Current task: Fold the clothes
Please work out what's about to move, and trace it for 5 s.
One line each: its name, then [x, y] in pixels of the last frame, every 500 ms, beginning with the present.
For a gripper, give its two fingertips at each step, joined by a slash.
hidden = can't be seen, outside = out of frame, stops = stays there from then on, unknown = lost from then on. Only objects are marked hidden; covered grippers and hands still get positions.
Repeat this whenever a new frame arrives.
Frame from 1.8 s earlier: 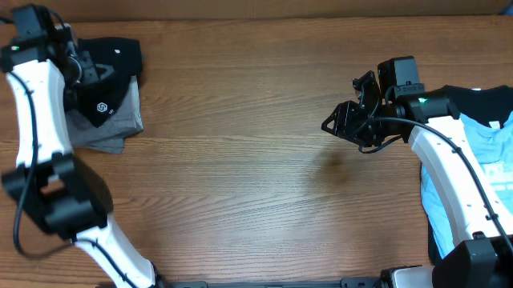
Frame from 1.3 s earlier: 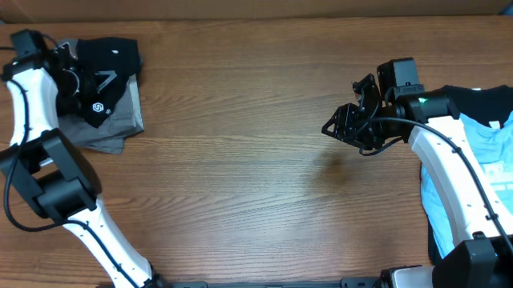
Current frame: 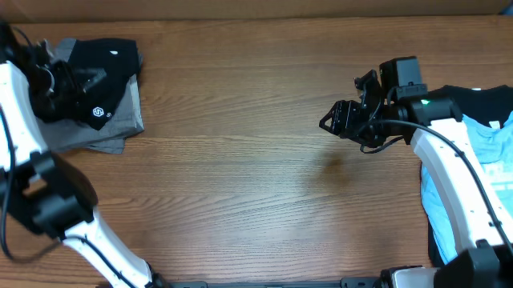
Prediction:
robot's left gripper: [67, 92]/[86, 82] [77, 103]/[132, 100] [133, 133]/[187, 149] [134, 134]/[187, 148] [135, 132]/[188, 146] [135, 132]/[188, 146] [135, 132]/[188, 146] [135, 132]/[188, 146] [135, 132]/[188, 146] [137, 131]/[189, 145] [125, 134]/[180, 148]
robot's right gripper: [321, 124]/[343, 132] [357, 115]/[398, 120] [370, 122]/[415, 128] [362, 117]/[405, 124] [355, 116]/[398, 124] [425, 137]/[476, 148] [409, 167]/[444, 183] [390, 165]/[420, 182] stops

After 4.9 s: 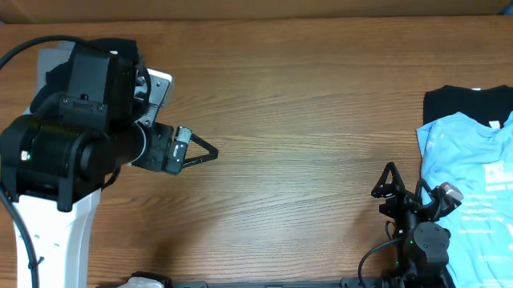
robot's left gripper: [130, 131]/[183, 145] [99, 139]/[160, 151] [58, 124]/[131, 130] [88, 165]/[150, 166] [106, 158]/[161, 159] [113, 157]/[165, 158] [120, 158]/[170, 160] [128, 162]/[174, 166] [129, 163]/[175, 167] [102, 169]/[148, 158] [105, 177]/[149, 163]

